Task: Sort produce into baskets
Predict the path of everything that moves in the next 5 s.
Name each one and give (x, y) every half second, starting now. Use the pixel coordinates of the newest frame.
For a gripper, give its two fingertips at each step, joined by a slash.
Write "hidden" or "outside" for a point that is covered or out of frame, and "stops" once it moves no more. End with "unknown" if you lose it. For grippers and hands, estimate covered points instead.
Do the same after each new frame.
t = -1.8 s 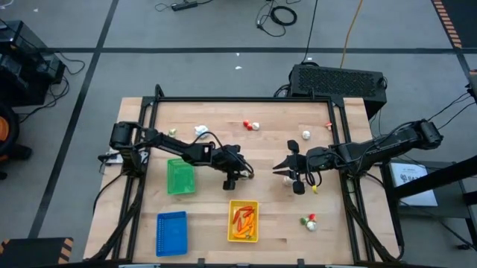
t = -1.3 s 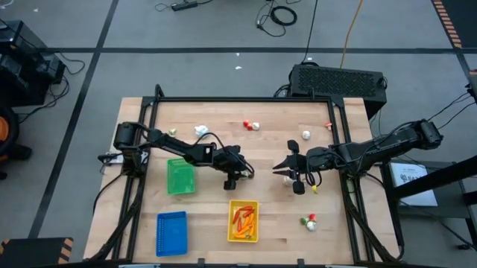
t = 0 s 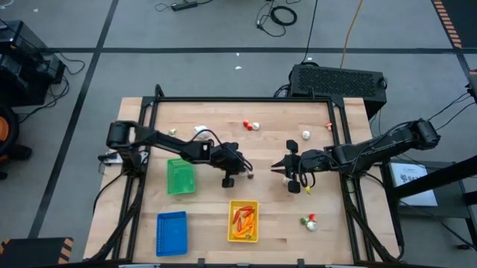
robot's left gripper: (245, 170)/(245, 170) (222, 165)/(222, 165) (197, 166)/(197, 166) (190, 168)/(190, 168) (189, 167)/(190, 169) (189, 166)/(190, 169) (209, 154)/(210, 158) (210, 151)/(212, 162) stops
robot's right gripper: (271, 170)/(271, 167) (271, 170)/(271, 167) (265, 169)/(265, 167) (263, 168)/(263, 165) (263, 168)/(263, 165) (264, 168)/(265, 166) (292, 154)/(293, 152) (300, 138)/(307, 132) (298, 140)/(308, 131) (303, 138)/(312, 130) (306, 142)/(312, 137)

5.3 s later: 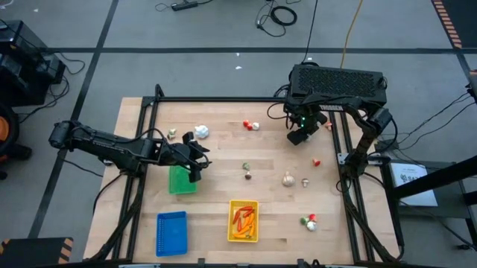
white garlic bulb: (306, 135) hidden hidden hidden (232, 150) (232, 150) (232, 150) (232, 150) (233, 150) (222, 153) hidden
robot's left gripper: (210, 151)/(212, 162) (211, 151)/(213, 161) (216, 149)/(218, 160) (224, 149)/(224, 162) (229, 147)/(230, 159) (231, 146)/(232, 158) (235, 144)/(236, 156) (235, 144)/(236, 156) (235, 145)/(236, 154) (228, 146)/(230, 155) (190, 159)/(192, 167)
robot's right gripper: (306, 139)/(310, 137) (290, 139)/(293, 137) (243, 152)/(243, 149) (229, 155)/(229, 151) (228, 152)/(227, 148) (228, 152)/(227, 148) (228, 152)/(228, 148) (228, 150)/(228, 147) (228, 151)/(228, 146) (235, 153)/(234, 145) (238, 159)/(239, 149)

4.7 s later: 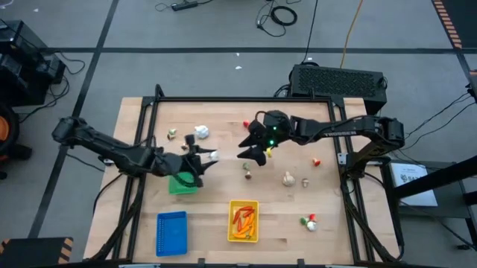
white garlic bulb: (214, 156) hidden hidden hidden (183, 187) stops
robot's left gripper: (216, 151)/(217, 160) (179, 163)/(182, 170) (181, 168)/(184, 175) (183, 165)/(185, 174) (197, 157)/(199, 168) (228, 164)/(227, 174) (237, 160)/(236, 171) (238, 158)/(237, 169) (239, 154)/(238, 165) stops
robot's right gripper: (237, 156)/(239, 147) (237, 162)/(238, 152) (237, 163)/(239, 153) (238, 165)/(239, 155) (240, 167)/(241, 157) (253, 168)/(257, 159) (281, 190)/(285, 181) (311, 222)/(318, 214) (311, 230)/(319, 223) (312, 227)/(317, 222) (312, 226)/(317, 221)

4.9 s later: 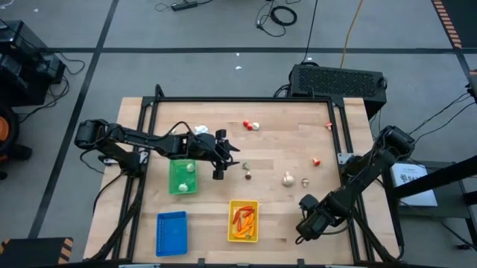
white garlic bulb: hidden hidden hidden (304, 220) (281, 187) (267, 174) (264, 170) (260, 167) (258, 166) stops
robot's left gripper: (240, 151)/(239, 162) (239, 152)/(239, 162) (239, 152)/(238, 163) (239, 153)/(239, 163) (250, 167)/(247, 178) (255, 162)/(253, 173) (257, 160)/(256, 174) (261, 161)/(260, 177) (262, 160)/(260, 176) (261, 162)/(260, 174) (261, 163)/(261, 170)
robot's right gripper: (312, 226)/(317, 221) (312, 227)/(317, 222) (314, 225)/(316, 224) (310, 220)/(310, 220) (284, 186)/(284, 186) (272, 173)/(272, 173) (269, 172)/(269, 172) (264, 167)/(264, 167) (263, 167)/(263, 167) stops

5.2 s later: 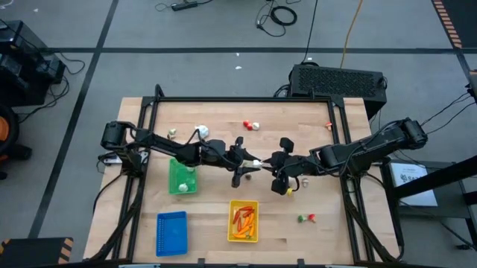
white garlic bulb: (257, 164) (243, 158) hidden hidden hidden hidden (183, 172) stops
robot's left gripper: (260, 161)/(260, 168) (222, 159)/(222, 166) (185, 164)/(187, 170) (184, 166)/(186, 173) (183, 165)/(185, 174) (185, 164)/(189, 175) (212, 160)/(214, 172) (212, 133)/(216, 144) (220, 120)/(224, 130) (251, 114)/(256, 124) (251, 115)/(256, 125)
robot's right gripper: (262, 166)/(263, 162) (264, 170)/(266, 160) (259, 169)/(261, 160) (254, 164)/(256, 154) (256, 164)/(258, 155) (257, 166)/(259, 157) (262, 167)/(265, 158) (269, 172)/(272, 163) (270, 172)/(273, 163) (274, 170)/(277, 161) (279, 166)/(283, 157)

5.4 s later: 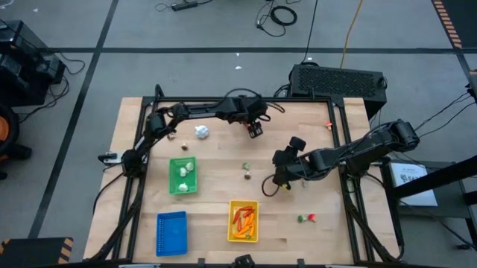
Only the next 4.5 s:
white garlic bulb: hidden (256, 127) hidden hidden hidden hidden hidden hidden (244, 170) (244, 175)
robot's left gripper: (252, 112)/(256, 122) (213, 101)/(220, 111) (208, 120)/(214, 130) (208, 133)/(213, 144) (211, 136)/(216, 148) (211, 137)/(216, 148) (212, 136)/(217, 147) (220, 137)/(223, 150) (236, 158)/(236, 173) (240, 169)/(239, 184)
robot's right gripper: (275, 160)/(279, 152) (258, 132)/(264, 126) (252, 117)/(259, 114) (251, 120)/(258, 118) (252, 124)/(260, 122) (252, 127)/(259, 125) (252, 128)/(257, 126) (244, 140)/(247, 136) (242, 174)/(240, 170) (242, 179)/(240, 174)

